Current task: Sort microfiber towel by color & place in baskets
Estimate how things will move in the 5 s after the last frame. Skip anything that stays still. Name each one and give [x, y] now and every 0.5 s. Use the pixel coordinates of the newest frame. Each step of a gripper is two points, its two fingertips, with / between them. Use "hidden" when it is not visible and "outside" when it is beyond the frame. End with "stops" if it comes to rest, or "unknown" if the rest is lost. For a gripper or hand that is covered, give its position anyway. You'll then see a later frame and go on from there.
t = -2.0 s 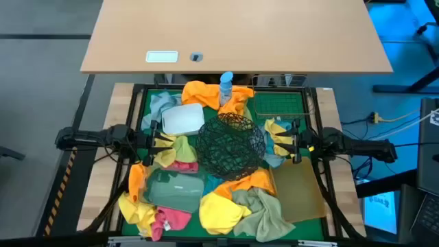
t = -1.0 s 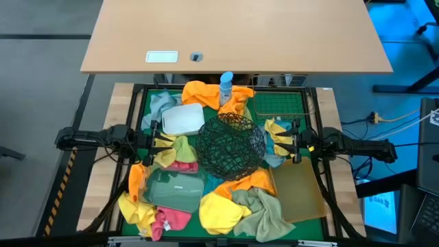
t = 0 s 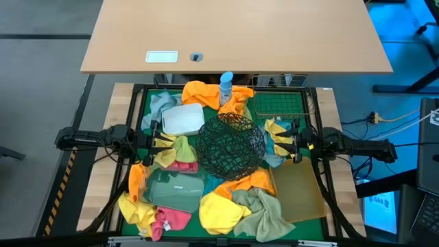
yellow microfiber towel: [280, 139] [280, 139] [280, 139] [280, 139] [280, 139] [280, 139] [277, 136] [274, 124] [274, 101] [291, 92] [289, 76]
robot's right gripper: [275, 143]/[275, 135] [282, 136]/[280, 129] [277, 131]/[279, 125] [274, 133]/[278, 127] [273, 136]/[277, 130] [275, 135]/[275, 134] [271, 130]/[271, 130] [272, 112]/[272, 112] [287, 86]/[287, 86] [303, 65]/[303, 65] [297, 50]/[297, 50]

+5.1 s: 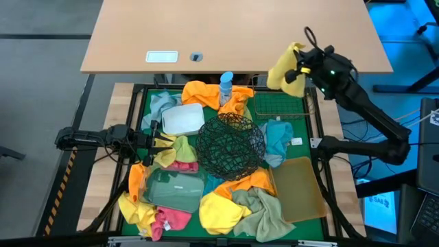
yellow microfiber towel: [287, 72] [286, 84] [284, 95] [281, 99] [275, 102] stops
robot's right gripper: [295, 50]/[295, 50] [284, 69]/[284, 69] [286, 78]/[286, 78] [284, 80]/[288, 76] [280, 81]/[287, 74] [261, 90]/[265, 82] [241, 103]/[245, 95] [236, 110]/[239, 102] [232, 107]/[236, 100] [233, 107]/[238, 100] [235, 111]/[240, 104]

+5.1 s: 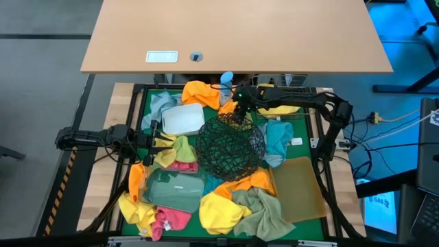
orange microfiber towel: [235, 104] [235, 104] [234, 104] [233, 103] [231, 113] [228, 138] [228, 152] [227, 155] stops
robot's right gripper: [235, 112]/[240, 105] [237, 110]/[238, 110] [237, 106]/[238, 106] [240, 96]/[240, 96] [236, 97]/[236, 97] [236, 131]/[236, 131] [230, 145]/[230, 144] [228, 149]/[228, 148] [229, 149]/[229, 148] [231, 140]/[231, 131] [232, 138]/[232, 128]

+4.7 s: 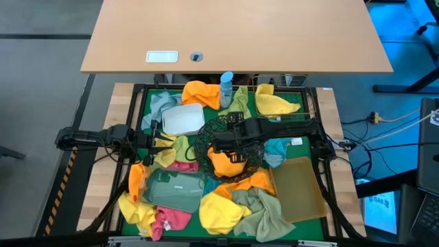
robot's left gripper: [174, 142]/[173, 148] [174, 139]/[173, 145] [174, 137]/[173, 143] [170, 123]/[171, 129] [170, 118]/[171, 122] [172, 111]/[174, 115] [180, 98]/[183, 102] [179, 98]/[183, 99] [176, 101]/[181, 103] [177, 103]/[181, 104] [182, 95]/[182, 95]
robot's right gripper: [231, 140]/[231, 130] [236, 134]/[236, 125] [248, 125]/[250, 114] [261, 111]/[263, 100] [264, 101]/[267, 91] [258, 112]/[261, 103] [249, 122]/[251, 114] stops

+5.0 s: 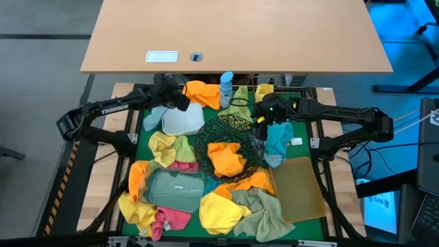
grey-blue microfiber towel: [160, 108] [177, 92] [181, 88] [179, 88] [180, 95] [182, 103] [182, 109] [183, 114] [184, 119] stops
robot's left gripper: [182, 95]/[182, 95] [183, 70]/[183, 70] [179, 60]/[179, 60] [167, 49]/[167, 49] [172, 63]/[172, 63] [179, 72]/[179, 72] [181, 84]/[181, 84] [190, 86]/[190, 86] [193, 100]/[193, 100] [180, 118]/[180, 118] [175, 122]/[175, 122]

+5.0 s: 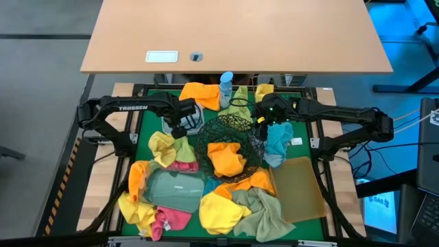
robot's left gripper: [175, 122]/[175, 122] [174, 120]/[176, 124] [173, 119]/[176, 125] [173, 117]/[176, 124] [189, 97]/[193, 103] [187, 88]/[193, 92] [192, 93]/[198, 96] [194, 97]/[199, 99] [195, 98]/[197, 99] [196, 92]/[196, 92] [195, 78]/[195, 78]

